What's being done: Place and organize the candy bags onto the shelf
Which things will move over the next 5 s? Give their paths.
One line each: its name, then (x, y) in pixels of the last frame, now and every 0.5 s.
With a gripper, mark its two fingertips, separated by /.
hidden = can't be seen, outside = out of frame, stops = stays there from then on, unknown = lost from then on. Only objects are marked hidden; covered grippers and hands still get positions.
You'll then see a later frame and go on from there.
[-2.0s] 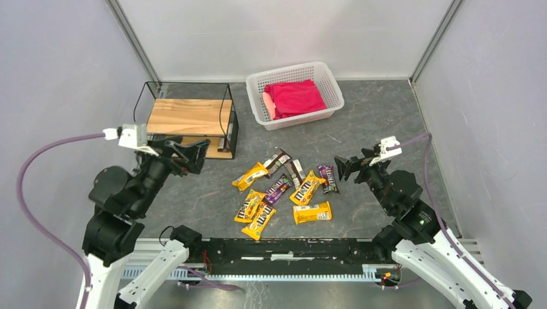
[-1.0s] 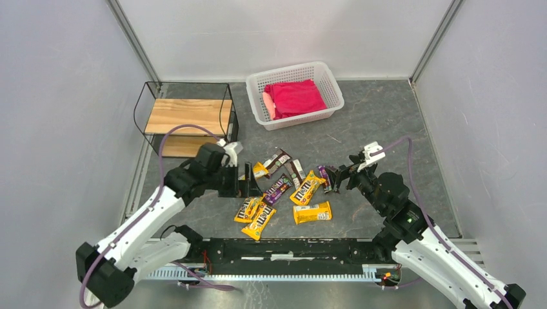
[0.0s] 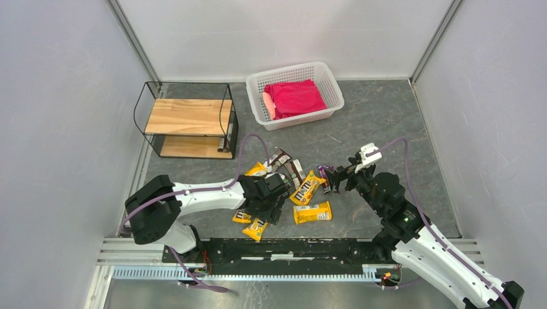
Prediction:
yellow M&M's bag: (259, 222) (261, 223) (274, 217) (281, 213) (280, 213) (279, 212) (277, 205) (275, 170) (219, 104) (194, 102) (211, 111)
robot's left gripper: (257, 215)/(275, 222) (261, 215)/(274, 220) (274, 207)/(286, 210) (269, 207)/(289, 214) (270, 210)/(289, 217) (275, 209)/(288, 214) (276, 206)/(283, 209) (272, 167)/(279, 169) (210, 99)/(216, 98) (190, 101)/(195, 99) (211, 111)/(214, 110)

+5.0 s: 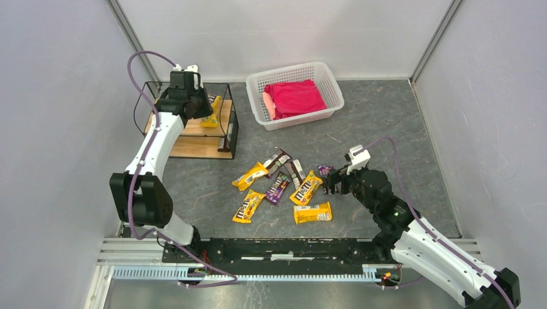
yellow M&M's bag: (211, 111) (216, 111) (219, 111) stops
robot's left gripper: (210, 111)/(212, 110) (212, 113)/(223, 110) (205, 107)/(222, 102) (214, 100)/(218, 99) (218, 106)/(221, 105) (217, 107)/(220, 106) (205, 103)/(217, 98) (213, 122)/(233, 119) (281, 174)/(298, 186) (302, 201)/(317, 217) (308, 201)/(322, 218)
robot's right gripper: (322, 176)/(344, 166) (321, 176)/(343, 167) (321, 177)/(343, 167) (321, 177)/(342, 167) (320, 177)/(342, 167) (320, 177)/(342, 167) (320, 177)/(342, 167) (319, 178)/(341, 168) (323, 176)/(345, 167) (340, 166)/(365, 159) (343, 166)/(368, 159)

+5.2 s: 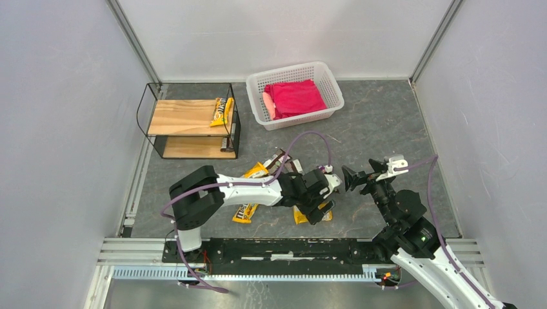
yellow candy bag with white label: (312, 213) (311, 213) (310, 216) (308, 218) (307, 218) (301, 203) (276, 151) (221, 92) (199, 100) (202, 106) (202, 109)
robot's left gripper: (308, 202)/(320, 219) (306, 206)/(315, 217) (300, 211)/(316, 222) (300, 213)/(313, 225) (301, 216)/(310, 224) (295, 209)/(302, 214) (276, 158)/(284, 160) (206, 93)/(214, 93) (191, 102)/(198, 101) (195, 108)/(201, 108) (196, 111)/(203, 111)
robot's right gripper: (343, 166)/(368, 159) (343, 166)/(368, 159) (341, 166)/(366, 159) (340, 168)/(365, 161) (340, 168)/(365, 161) (340, 168)/(365, 161) (333, 171)/(357, 162) (327, 170)/(349, 158) (328, 164)/(352, 153) stops

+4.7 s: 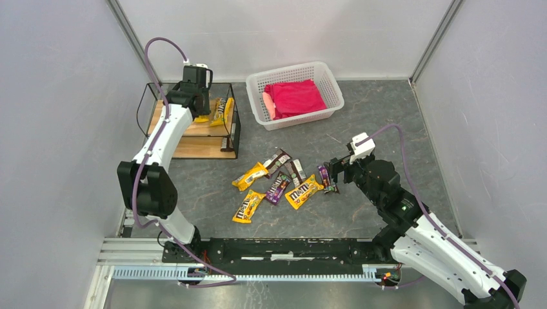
yellow M&M's bag: (249, 207) (249, 207) (249, 207) (249, 207) (249, 207) (249, 207) (249, 207) (252, 207) (254, 206) (259, 186) (241, 125)
robot's left gripper: (195, 110)/(202, 110) (197, 111)/(204, 111) (192, 111)/(208, 111) (190, 99)/(216, 98) (266, 171)/(284, 179) (246, 191)/(269, 195) (234, 206)/(256, 207) (246, 212)/(263, 213) (245, 209)/(261, 208) (253, 200)/(261, 200) (246, 134)/(253, 134)

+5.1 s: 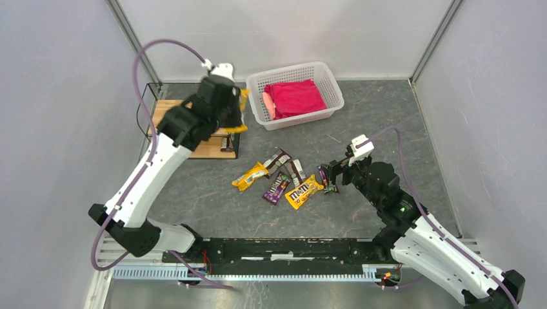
yellow M&M's bag: (237, 111) hidden hidden (183, 110) (184, 111) stops
robot's left gripper: (234, 115)/(241, 115) (177, 89)/(184, 89) (164, 106)/(170, 106) (176, 113)/(181, 113) (174, 113)/(185, 113) (176, 116)/(188, 116) (178, 114)/(190, 113) (179, 114)/(189, 113) (185, 114)/(194, 113) (177, 114)/(196, 113) (163, 98)/(190, 93)

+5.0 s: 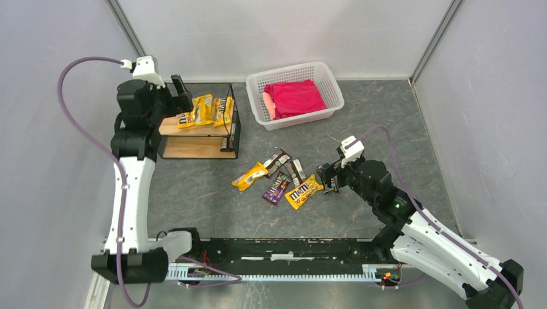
yellow M&M's bag: (304, 191) (304, 191) (304, 191) (304, 191) (304, 193) (304, 193) (304, 194) (305, 195) (302, 191) (294, 181) (265, 132)
robot's left gripper: (164, 98)/(190, 93) (234, 147)/(252, 150) (275, 179)/(295, 188) (301, 183)/(320, 195) (301, 186)/(318, 200) (297, 185)/(313, 198) (298, 188)/(310, 197) (297, 188)/(310, 198) (298, 191)/(306, 197) (293, 184)/(300, 189) (265, 136)/(274, 139)
robot's right gripper: (317, 169)/(340, 156) (318, 168)/(341, 156) (326, 163)/(350, 153) (336, 157)/(363, 149) (339, 159)/(366, 151) stops

